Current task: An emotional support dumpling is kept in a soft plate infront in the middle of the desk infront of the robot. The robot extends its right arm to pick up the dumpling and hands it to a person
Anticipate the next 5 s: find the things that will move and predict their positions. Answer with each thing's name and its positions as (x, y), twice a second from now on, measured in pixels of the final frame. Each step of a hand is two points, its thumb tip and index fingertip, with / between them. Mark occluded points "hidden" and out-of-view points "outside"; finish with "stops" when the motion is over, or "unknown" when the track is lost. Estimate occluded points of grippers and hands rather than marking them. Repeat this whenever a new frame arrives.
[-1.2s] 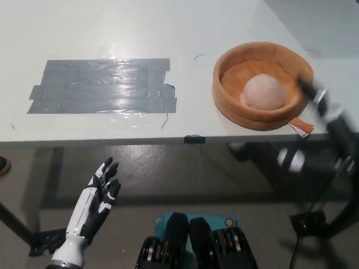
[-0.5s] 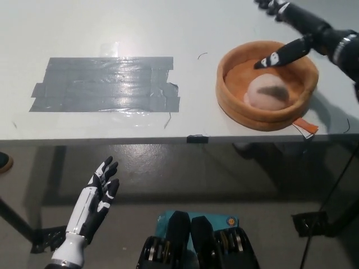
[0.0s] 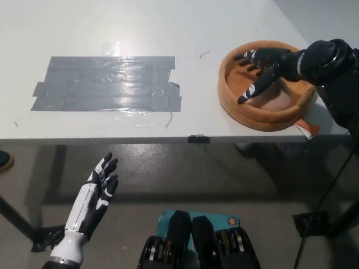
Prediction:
pale pink plush dumpling: (269, 93) (269, 93) (269, 93) (269, 93) (269, 93) (269, 93) (269, 93) (269, 89) (275, 51) (283, 1) hidden
soft orange plate: (266, 85) (266, 85) (266, 85) (266, 85) (266, 85) (266, 85) (266, 86) (266, 84) (266, 78) stops
left robot hand: (117, 179)/(111, 153) (118, 179)/(112, 152) (117, 178)/(112, 151) (118, 178)/(112, 151) (118, 178)/(111, 150) (118, 177)/(111, 150) (117, 176)/(111, 150) (117, 174)/(111, 149) (118, 169)/(112, 142) (120, 163)/(113, 134) (120, 164)/(114, 136)
right robot hand: (238, 101)/(234, 58) (238, 99)/(237, 64) (245, 85)/(239, 48) (251, 88)/(244, 49) (260, 99)/(252, 61) (265, 108)/(257, 71) (268, 109)/(265, 73) (268, 105)/(272, 70) (266, 65)/(275, 39) (266, 11)/(275, 0) outside

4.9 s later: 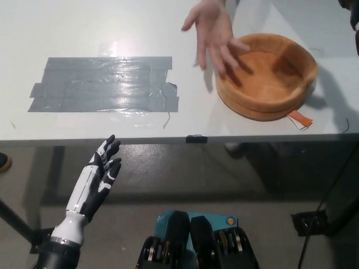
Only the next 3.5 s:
pale pink plush dumpling: hidden (238, 2) (211, 21) (197, 31) hidden hidden hidden hidden
right robot hand: outside (220, 16)/(241, 0) (199, 39)/(212, 2) (192, 49)/(200, 7) (198, 29)/(215, 0) (207, 65)/(230, 21) (228, 157)/(240, 82) (247, 197)/(256, 128)
human hand: (183, 29)/(203, 68) (175, 39)/(199, 77) (185, 25)/(203, 62) (183, 16)/(184, 54) outside outside outside outside

